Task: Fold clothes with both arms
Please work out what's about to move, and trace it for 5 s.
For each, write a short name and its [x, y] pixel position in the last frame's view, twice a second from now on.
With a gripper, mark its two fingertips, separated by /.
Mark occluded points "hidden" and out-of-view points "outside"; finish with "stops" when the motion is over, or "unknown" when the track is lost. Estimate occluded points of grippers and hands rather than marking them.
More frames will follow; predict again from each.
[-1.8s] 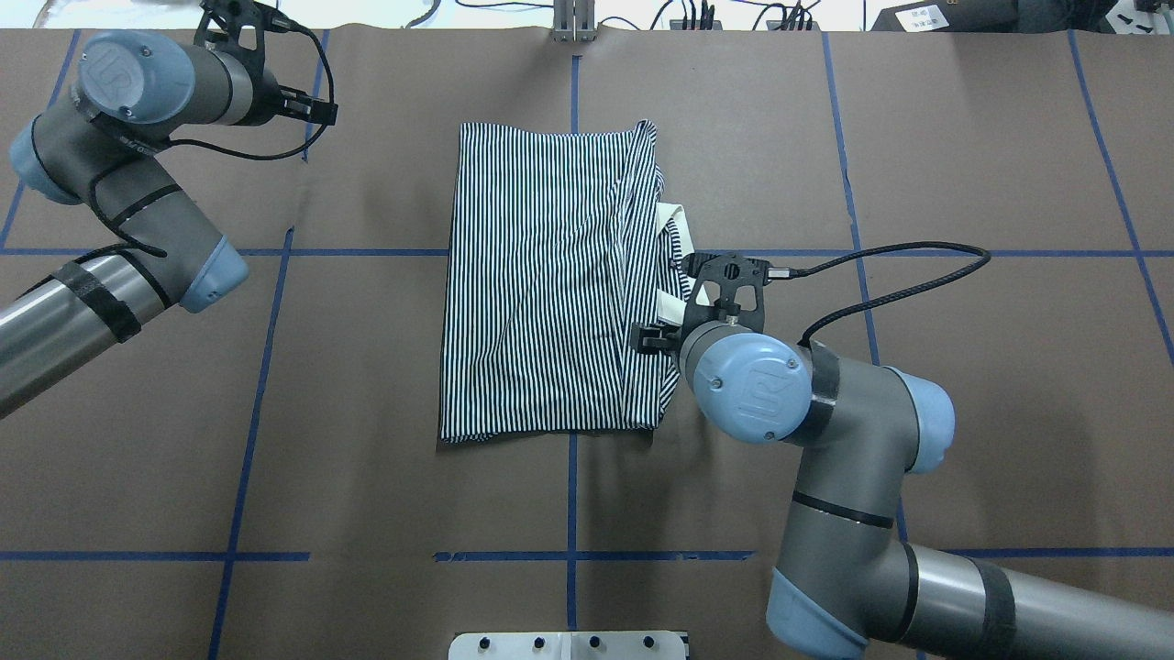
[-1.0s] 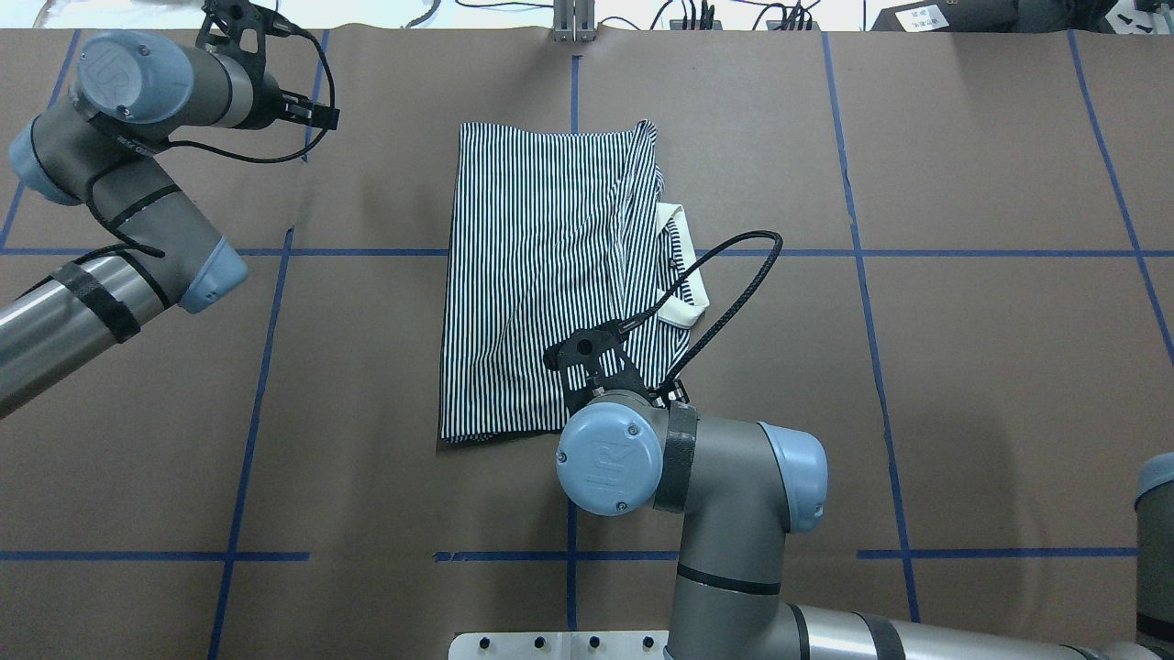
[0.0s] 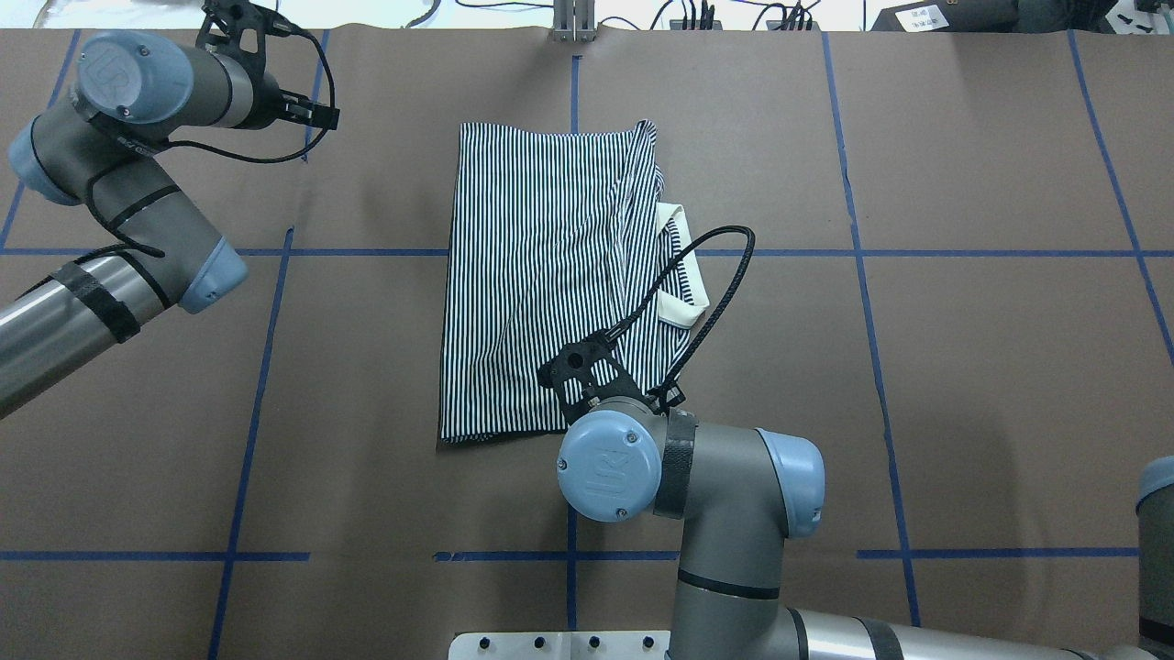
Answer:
robot's left gripper: [270, 95]/[331, 116] [270, 95]/[331, 116] [270, 95]/[331, 116] [270, 95]/[331, 115] [275, 100]/[336, 119] [278, 105]/[339, 123] [300, 120]/[361, 132] [368, 247]/[426, 241] [418, 374]/[467, 355] [448, 412]/[481, 399] [455, 425]/[488, 412]
robot's right gripper: [621, 415]/[640, 404] [621, 421]/[640, 409] [623, 425]/[640, 414] [641, 403]/[642, 403] [698, 402]/[699, 401] [698, 439]/[714, 433] [661, 429]/[728, 409] [676, 409]/[742, 415] [696, 355]/[753, 381] stops

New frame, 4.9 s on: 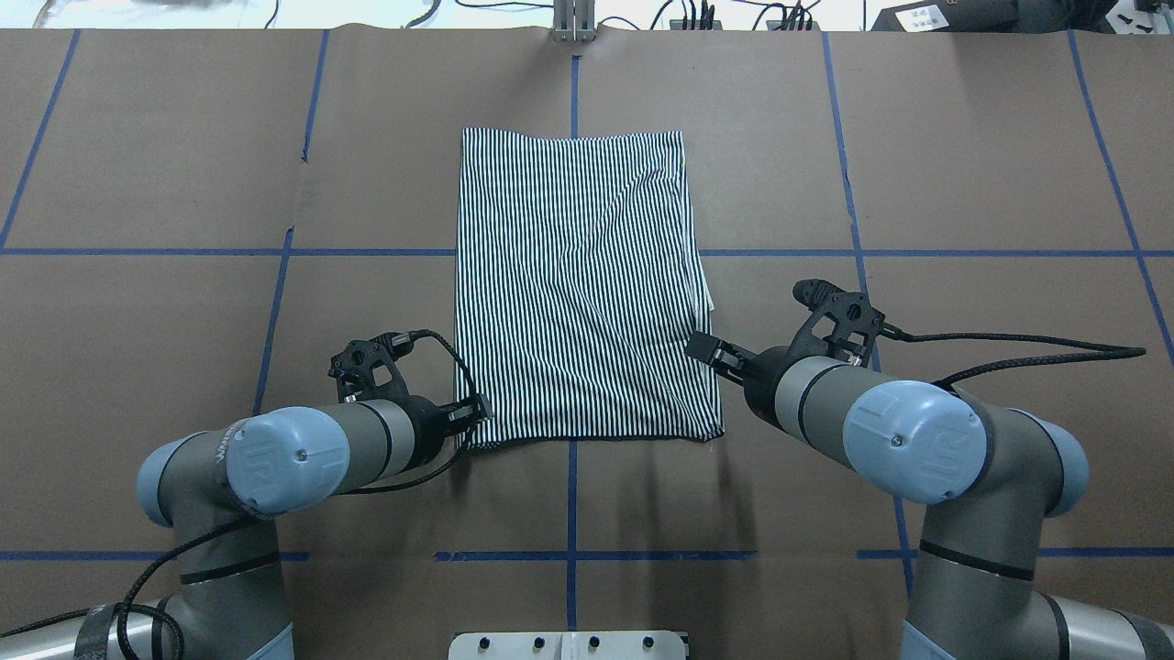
striped shirt: [581, 288] [581, 288] [581, 288] [581, 288] [581, 288] [581, 288] [581, 288] [581, 288] [585, 294] [583, 297] [576, 318]
robot's left gripper: [454, 422]/[487, 410] [460, 431]/[491, 419] [478, 425]/[478, 425] [481, 424]/[482, 424] [483, 424]/[484, 424] [484, 424]/[485, 424] [484, 424]/[485, 424] [484, 425]/[484, 424] [485, 425]/[485, 424] [486, 425]/[487, 425] [465, 444]/[466, 444]
robot's right gripper: [695, 346]/[752, 375] [695, 346]/[753, 376] [694, 347]/[749, 377] [659, 346]/[704, 374] [652, 364]/[701, 392] [646, 375]/[691, 399] [643, 386]/[686, 410] [645, 397]/[679, 414] [659, 403]/[663, 405] [653, 400]/[655, 401] [670, 418]/[674, 420]

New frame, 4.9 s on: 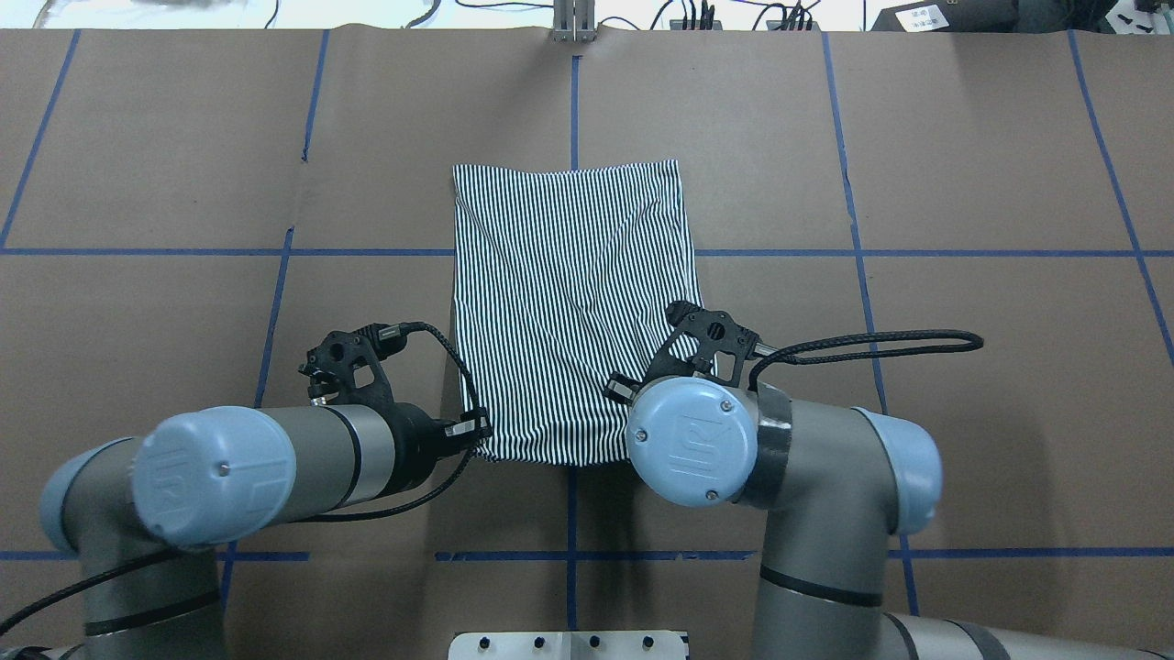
striped shirt: [576, 315] [577, 335] [579, 342] [580, 335] [580, 330] [580, 328] [580, 328] [580, 328] [581, 326] [588, 311] [599, 287]
robot's left gripper: [470, 439]/[471, 439] [459, 434]/[460, 433] [461, 333]/[462, 333] [463, 284]/[464, 284] [463, 284]/[463, 284] [445, 279]/[475, 276] [379, 238]/[444, 246] stops
robot's right gripper: [666, 413]/[669, 415] [666, 413]/[670, 414] [660, 332]/[663, 333] [643, 291]/[646, 292] [640, 278]/[643, 279] [622, 269]/[647, 276] [582, 280]/[647, 289] [573, 329]/[639, 327] [590, 316]/[654, 310] [622, 246]/[684, 242] [650, 181]/[712, 177]

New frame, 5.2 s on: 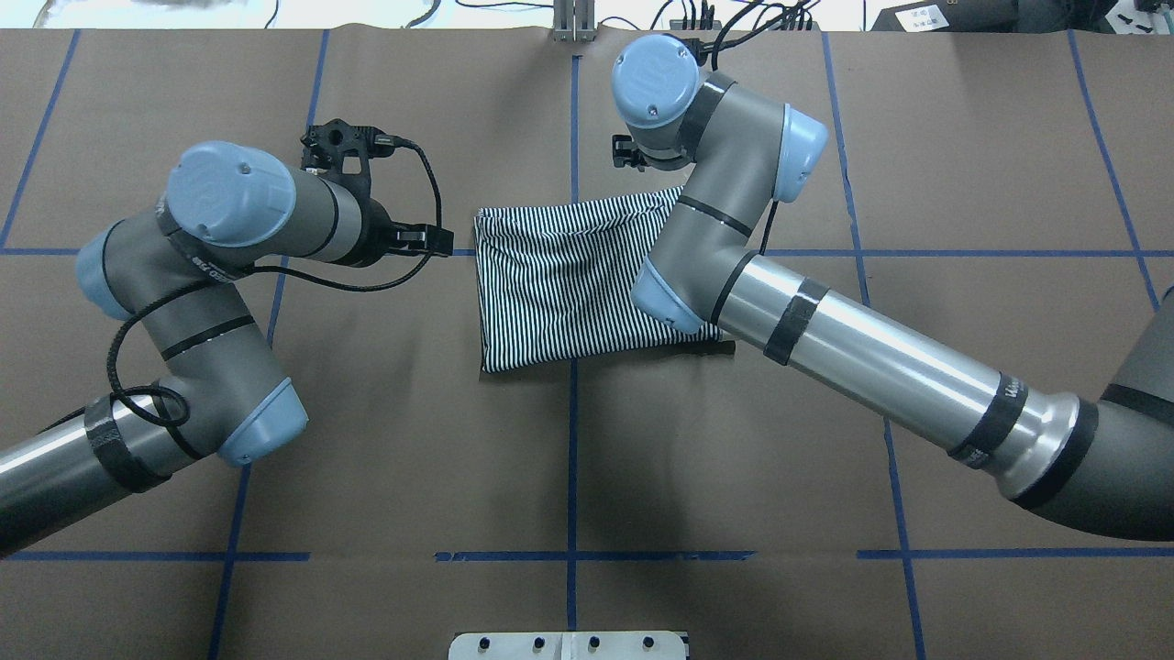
robot's left gripper: [380, 244]/[445, 248] [434, 246]/[497, 244] [452, 247]/[514, 245] [439, 212]/[499, 212] [368, 128]/[430, 138] [314, 118]/[375, 134] stops
robot's right gripper: [644, 166]/[707, 163] [640, 147]/[705, 145] [648, 153]/[714, 151] [650, 160]/[715, 159] [618, 181]/[682, 184] [621, 211]/[660, 214] [632, 207]/[663, 209] [628, 204]/[661, 207] [637, 208]/[652, 209] [650, 205]/[650, 205] [659, 192]/[659, 192]

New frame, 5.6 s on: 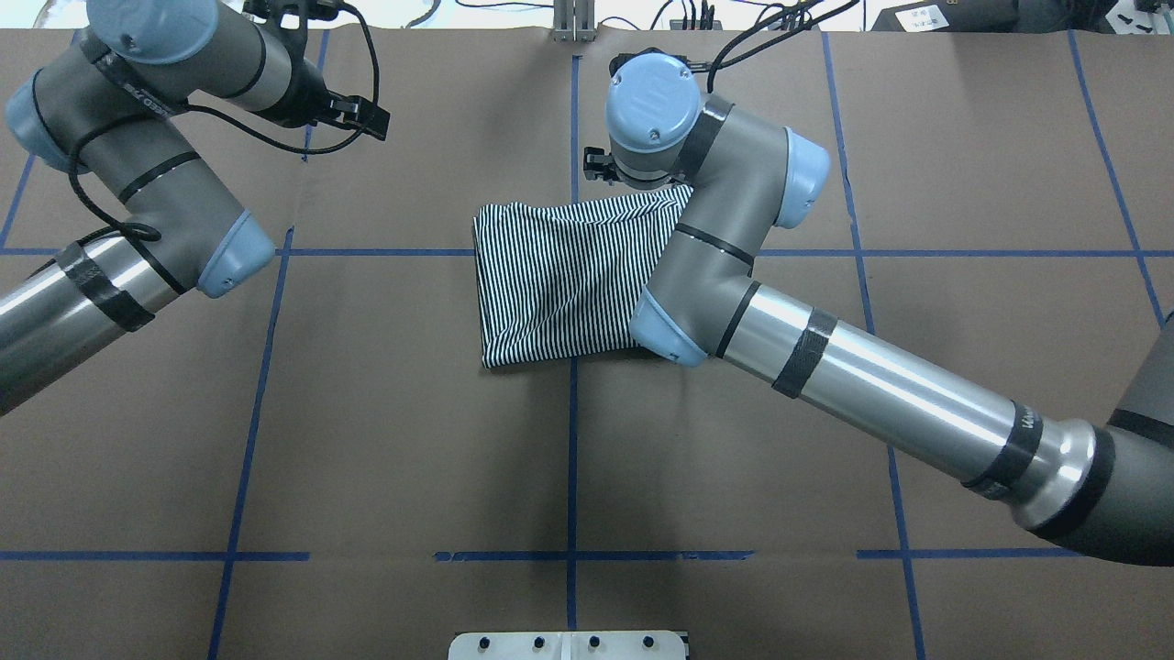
robot's left gripper: [319, 120]/[381, 133] [203, 87]/[272, 113] outside/[11, 72] outside outside outside stops
robot's right gripper: [617, 178]/[672, 181] [753, 153]/[829, 145] [1048, 170]/[1123, 146] outside outside outside stops

